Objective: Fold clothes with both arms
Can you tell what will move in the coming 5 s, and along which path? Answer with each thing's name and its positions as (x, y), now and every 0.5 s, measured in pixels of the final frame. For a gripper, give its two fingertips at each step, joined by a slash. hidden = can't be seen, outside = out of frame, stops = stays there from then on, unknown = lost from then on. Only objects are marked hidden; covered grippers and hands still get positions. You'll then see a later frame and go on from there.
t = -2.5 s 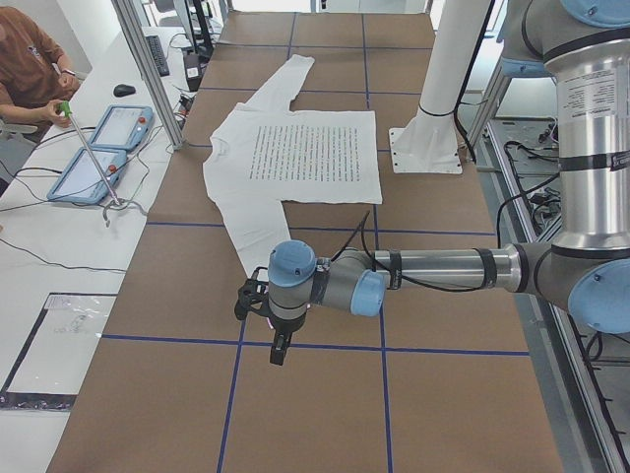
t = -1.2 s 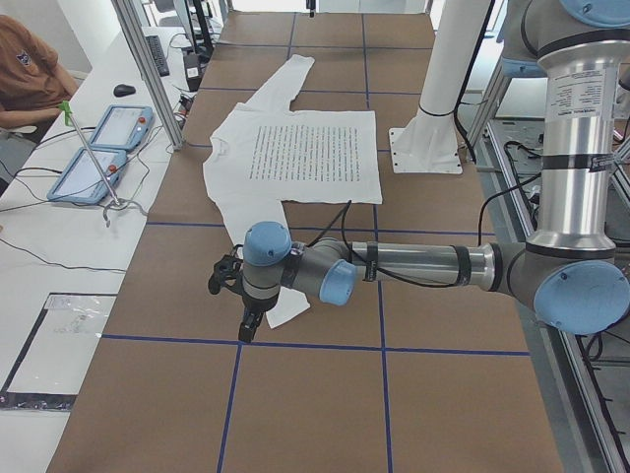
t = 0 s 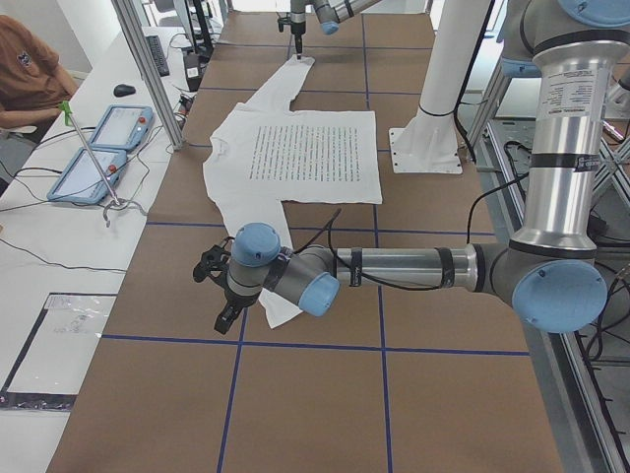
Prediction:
robot's right gripper: (300, 60)/(299, 51) (301, 60)/(300, 56) (300, 59)/(300, 59) (295, 53)/(295, 53) (276, 49)/(276, 49) (263, 73)/(263, 73) (273, 102)/(273, 102) (282, 115)/(282, 115) (286, 122)/(286, 122) (287, 129)/(287, 129) (283, 142)/(283, 142)

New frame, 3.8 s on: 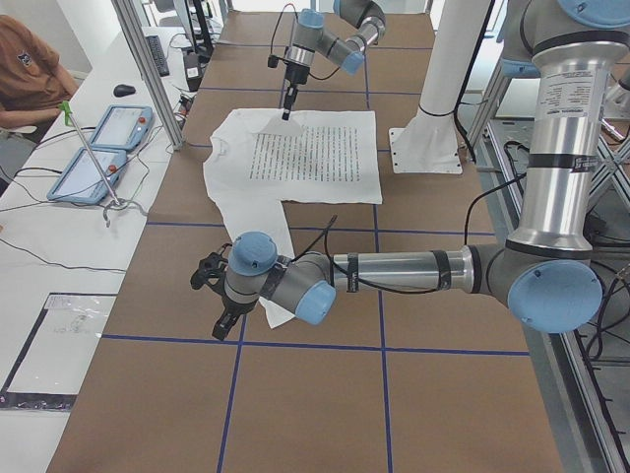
robot's left gripper: (224, 332)/(244, 303) (223, 332)/(244, 303) (223, 331)/(243, 303) (220, 331)/(241, 303) (213, 330)/(234, 301) (211, 324)/(231, 296) (236, 307)/(246, 279) (265, 311)/(267, 283) (277, 327)/(278, 299) (286, 330)/(287, 302) (288, 330)/(289, 306)
robot's right gripper: (285, 121)/(285, 121) (288, 126)/(288, 126) (285, 136)/(285, 136) (281, 156)/(281, 156) (286, 167)/(287, 166) (285, 169)/(289, 161) (272, 140)/(278, 130) (268, 94)/(270, 82) (273, 63)/(272, 53) stops

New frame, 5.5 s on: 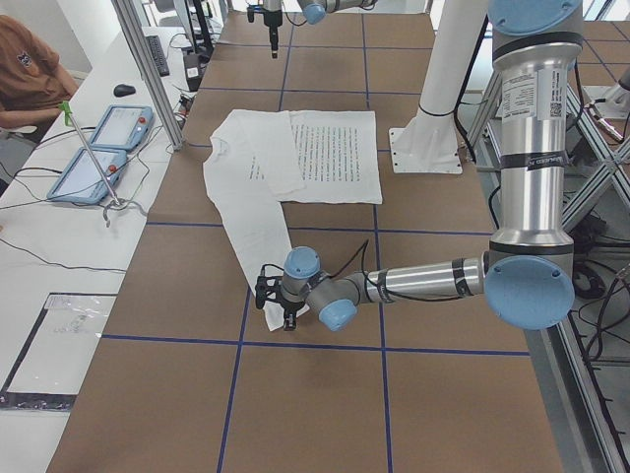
white printed long-sleeve shirt: (285, 178) (285, 176) (285, 174) (285, 172) (286, 166) (287, 159) (289, 154) stops
robot's left gripper: (287, 326)/(288, 308) (285, 310)/(285, 309) (280, 291)/(280, 290) (256, 234)/(256, 234) (233, 167)/(233, 167) (235, 108)/(236, 107) (256, 87)/(257, 87) (264, 92)/(264, 92) (285, 101)/(285, 101) (291, 106)/(292, 106) (287, 107)/(287, 107)
robot's right gripper: (276, 59)/(275, 49) (276, 59)/(275, 49) (278, 59)/(277, 49) (284, 54)/(283, 44) (292, 48)/(290, 38) (292, 48)/(290, 38) (291, 48)/(290, 38) (291, 49)/(290, 39) stops

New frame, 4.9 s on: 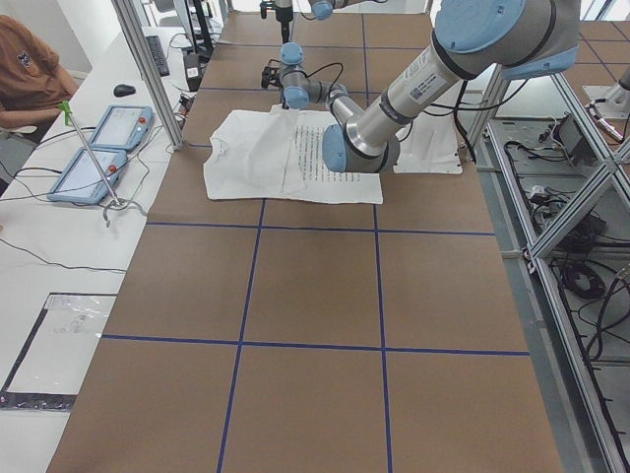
robot's left gripper: (288, 107)/(288, 107) (280, 109)/(280, 109) (278, 110)/(279, 109) (277, 111)/(280, 100) (273, 114)/(277, 95) (276, 137)/(282, 118) (292, 168)/(299, 148) (311, 190)/(318, 168) (315, 192)/(322, 170) stops
robot's right gripper: (288, 52)/(287, 41) (286, 53)/(286, 43) (285, 55)/(284, 44) (283, 57)/(282, 46) (283, 54)/(283, 44) (293, 56)/(295, 48) (320, 81)/(322, 72) (352, 107)/(353, 96) (363, 112)/(364, 101) (367, 117)/(368, 105) (368, 119)/(369, 107)

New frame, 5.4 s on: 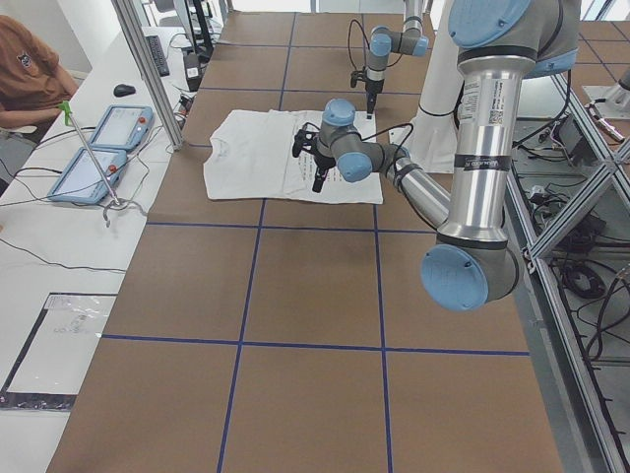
robot's left gripper: (316, 191)/(323, 170) (315, 188)/(322, 167) (315, 188)/(322, 167) (315, 187)/(322, 166) (319, 191)/(325, 170) (355, 194)/(352, 174) (377, 198)/(371, 178) (387, 204)/(380, 185) (388, 207)/(382, 191) stops
robot's right gripper: (369, 119)/(371, 108) (369, 118)/(371, 110) (370, 117)/(371, 111) (370, 113)/(371, 113) (368, 114)/(368, 113) (367, 111)/(367, 111) (362, 108)/(362, 108) (360, 106)/(360, 106) stops

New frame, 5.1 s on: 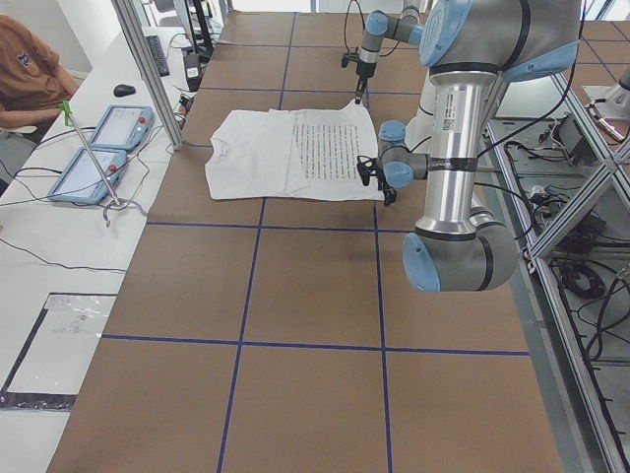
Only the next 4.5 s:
white printed long-sleeve shirt: (294, 156) (294, 156) (294, 155) (293, 155) (306, 151) (319, 147) (319, 148) (317, 149) (307, 151) (299, 154)
robot's left gripper: (386, 205)/(380, 190) (385, 203)/(381, 192) (383, 197)/(381, 192) (379, 192)/(379, 191) (377, 176)/(377, 175) (406, 156)/(406, 156) (417, 145)/(417, 144) (385, 142)/(385, 141) (345, 149)/(345, 149) (304, 164)/(304, 164)
robot's right gripper: (358, 104)/(358, 104) (357, 104)/(357, 103) (357, 103)/(357, 103) (356, 103)/(357, 103) (360, 94)/(360, 93) (381, 76)/(381, 76) (389, 66)/(389, 65) (360, 64)/(360, 64) (320, 66)/(321, 66) (294, 72)/(294, 72)

